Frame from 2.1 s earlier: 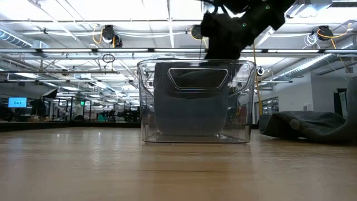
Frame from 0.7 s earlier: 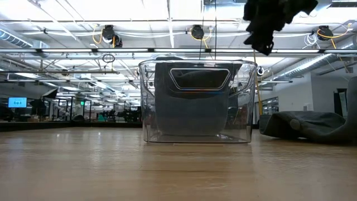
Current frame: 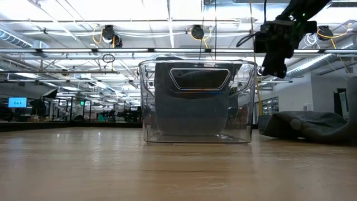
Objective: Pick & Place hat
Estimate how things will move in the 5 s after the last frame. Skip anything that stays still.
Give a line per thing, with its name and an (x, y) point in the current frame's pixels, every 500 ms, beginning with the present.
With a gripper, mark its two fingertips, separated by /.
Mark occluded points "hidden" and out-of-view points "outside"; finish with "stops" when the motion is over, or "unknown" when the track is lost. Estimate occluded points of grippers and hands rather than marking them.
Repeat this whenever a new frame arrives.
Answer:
dark gray baseball cap: (316, 123) (316, 123) (316, 123) (316, 123) (316, 124) (317, 125) (302, 107) (278, 76) (252, 42) (236, 23) (220, 7)
robot's right gripper: (261, 58)/(261, 65) (272, 75)/(269, 81) (282, 84)/(277, 89) (289, 95)/(282, 101) (302, 114)/(293, 119) (306, 119)/(306, 119) (306, 96)/(306, 96) (287, 65)/(287, 65) (268, 31)/(268, 31) (255, 16)/(255, 16) outside

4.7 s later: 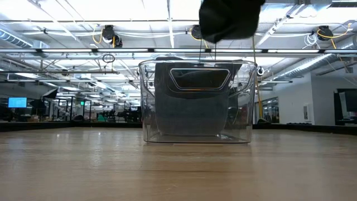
dark gray baseball cap: (230, 16) (213, 1) (195, 1) hidden hidden hidden hidden hidden hidden hidden hidden
robot's right gripper: (249, 2)/(249, 2) outside outside outside outside outside outside outside outside outside outside

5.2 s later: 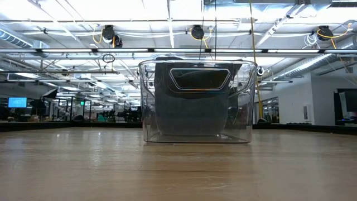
dark gray baseball cap: hidden (163, 2) (166, 3) (168, 4) (170, 7) (167, 16) (171, 37) (184, 50) (187, 68) (189, 79) (189, 81)
robot's left gripper: outside outside outside outside outside outside outside outside (195, 6)/(194, 6) (200, 33)/(200, 33) (200, 34)/(191, 37)
robot's right gripper: outside outside (275, 3)/(268, 18) (272, 43)/(270, 54) (271, 55)/(271, 65) (269, 51)/(270, 58) stops

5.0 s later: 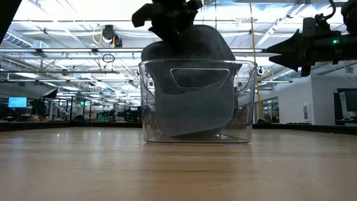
dark gray baseball cap: (189, 81) (190, 80) (190, 80) (191, 89) stops
robot's left gripper: (200, 34)/(191, 37) outside outside (220, 51)/(220, 51) (212, 43)/(211, 43) (187, 7)/(185, 4) (156, 23)/(156, 22) (126, 40)/(126, 40) (109, 48)/(109, 48) (106, 48)/(106, 48) (107, 65)/(108, 64)

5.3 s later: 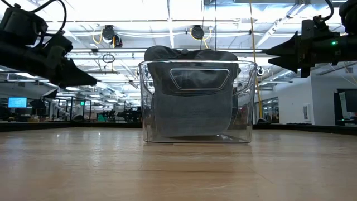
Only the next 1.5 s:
robot's left gripper: (108, 69)/(108, 67) (110, 61)/(110, 60) (107, 41)/(108, 40) (108, 37)/(108, 35)

